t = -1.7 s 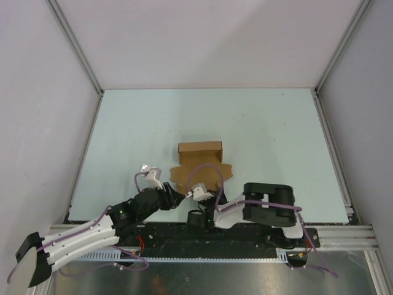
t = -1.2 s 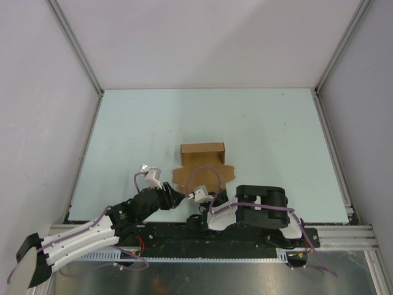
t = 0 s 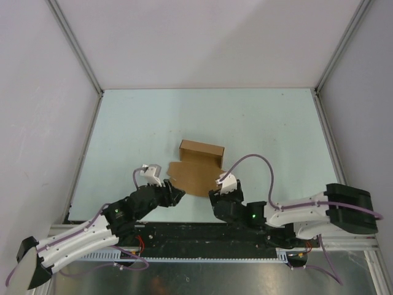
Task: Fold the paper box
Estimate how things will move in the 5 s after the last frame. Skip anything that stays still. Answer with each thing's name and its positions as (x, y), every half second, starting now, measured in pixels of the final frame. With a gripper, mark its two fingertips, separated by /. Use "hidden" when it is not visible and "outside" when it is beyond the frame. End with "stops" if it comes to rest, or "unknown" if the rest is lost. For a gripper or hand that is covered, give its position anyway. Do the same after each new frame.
robot's left gripper: (175, 190)/(184, 191) (165, 185)/(176, 186) (162, 178)/(174, 178) (168, 178)/(175, 178) (168, 180)/(176, 180) (172, 179)/(173, 179) (178, 178)/(178, 178) (182, 181)/(182, 181) (183, 182)/(185, 183) (179, 176)/(190, 179) (160, 172)/(176, 171)
robot's right gripper: (213, 194)/(228, 188) (221, 187)/(236, 183) (224, 190)/(239, 186) (225, 190)/(240, 186) (225, 191)/(239, 186) (225, 191)/(238, 187) (224, 194)/(237, 188) (227, 192)/(241, 187) (229, 193)/(242, 187) (235, 190)/(249, 187) (240, 177)/(254, 180)

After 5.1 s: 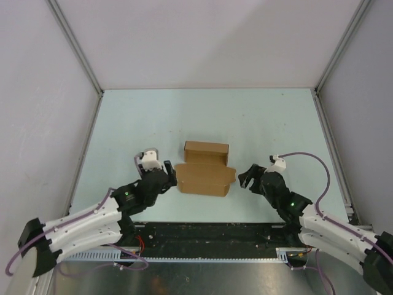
robot's left gripper: (158, 173)/(174, 171) (161, 169)/(174, 165) (164, 166)/(177, 163) (164, 167)/(177, 164) (166, 171)/(177, 167) (173, 172)/(181, 169) (175, 172)/(183, 169) (180, 173)/(186, 171) (184, 174)/(185, 173) (188, 172)/(190, 172) (189, 172)/(192, 172)
robot's right gripper: (239, 176)/(254, 180) (229, 177)/(241, 180) (227, 172)/(234, 175) (228, 174)/(231, 175) (231, 174)/(231, 174) (233, 171)/(233, 171) (235, 176)/(235, 176) (235, 176)/(235, 176) (234, 176)/(234, 176) stops

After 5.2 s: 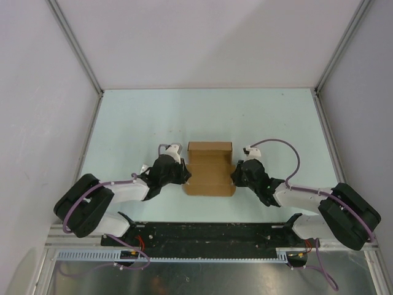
robot's right gripper: (232, 175)/(232, 175) (231, 174)/(231, 174) (228, 174)/(231, 173) (227, 174)/(229, 173) (226, 175)/(229, 173) (217, 175)/(222, 173) (219, 176)/(224, 175) (221, 177)/(226, 176) (225, 177)/(230, 177) (225, 176)/(232, 177) (230, 174)/(237, 176)

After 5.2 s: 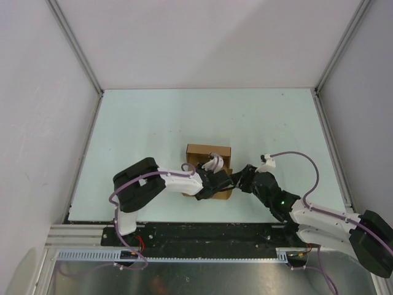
brown cardboard box: (208, 171) (209, 172) (209, 172) (209, 172) (209, 172) (210, 171) (212, 170) (214, 168) (214, 165) (211, 162) (210, 160)
robot's left gripper: (189, 173)/(190, 174) (187, 173)/(191, 175) (188, 168)/(195, 170) (163, 159)/(172, 159) (162, 164)/(171, 164) (162, 166)/(171, 166) (163, 166)/(172, 166) (164, 163)/(172, 164) (165, 164)/(174, 166) (166, 165)/(175, 167) (164, 167)/(174, 169)
robot's right gripper: (231, 175)/(238, 177) (232, 174)/(239, 176) (235, 175)/(246, 178) (229, 189)/(242, 191) (228, 189)/(236, 191) (230, 191)/(230, 191) (237, 170)/(237, 170) (243, 168)/(243, 168) (245, 163)/(245, 163) (241, 149)/(242, 149) (225, 140)/(237, 138)

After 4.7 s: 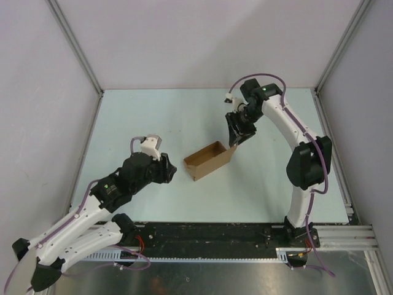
brown cardboard box: (210, 160) (210, 160) (210, 160) (210, 160) (210, 160) (205, 158) (214, 152) (223, 151) (227, 171) (230, 172) (230, 172)
robot's left gripper: (165, 166)/(175, 168) (163, 167)/(174, 169) (159, 165)/(173, 167) (157, 164)/(172, 166) (156, 164)/(172, 166) (155, 163)/(171, 165) (155, 163)/(171, 165) (156, 164)/(172, 166) (155, 165)/(172, 166) (145, 167)/(165, 165) (144, 169)/(165, 166)
robot's right gripper: (231, 145)/(238, 144) (230, 120)/(246, 122) (214, 138)/(232, 150) (211, 147)/(224, 161) (216, 148)/(223, 157) (213, 150)/(215, 152) (218, 148)/(218, 149) (239, 140)/(239, 140) (233, 156)/(237, 155) (239, 145)/(252, 143) (215, 155)/(228, 152)

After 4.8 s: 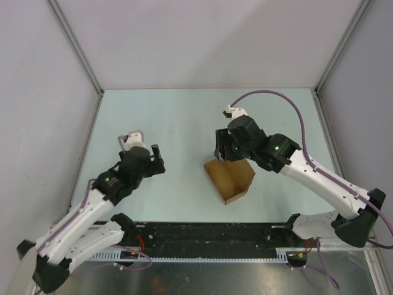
small white packet: hidden hidden (148, 171) (149, 172) (149, 172) hidden (172, 165) (221, 166) (228, 175) (225, 180) (225, 180)
robot's left gripper: (141, 165)/(162, 161) (148, 169)/(166, 168) (146, 171)/(162, 171) (149, 170)/(155, 169) (150, 170)/(153, 169) (155, 167)/(156, 167) (172, 162)/(172, 162) (226, 164)/(226, 164) (225, 167)/(235, 170) (191, 152)/(211, 154) (170, 158)/(187, 157)
robot's right gripper: (216, 153)/(229, 150) (227, 158)/(239, 155) (235, 163)/(247, 159) (235, 163)/(247, 159) (235, 164)/(247, 159) (235, 163)/(247, 159) (237, 163)/(249, 159) (251, 157)/(263, 154) (251, 159)/(264, 156) (248, 153)/(267, 150) (242, 152)/(259, 148)

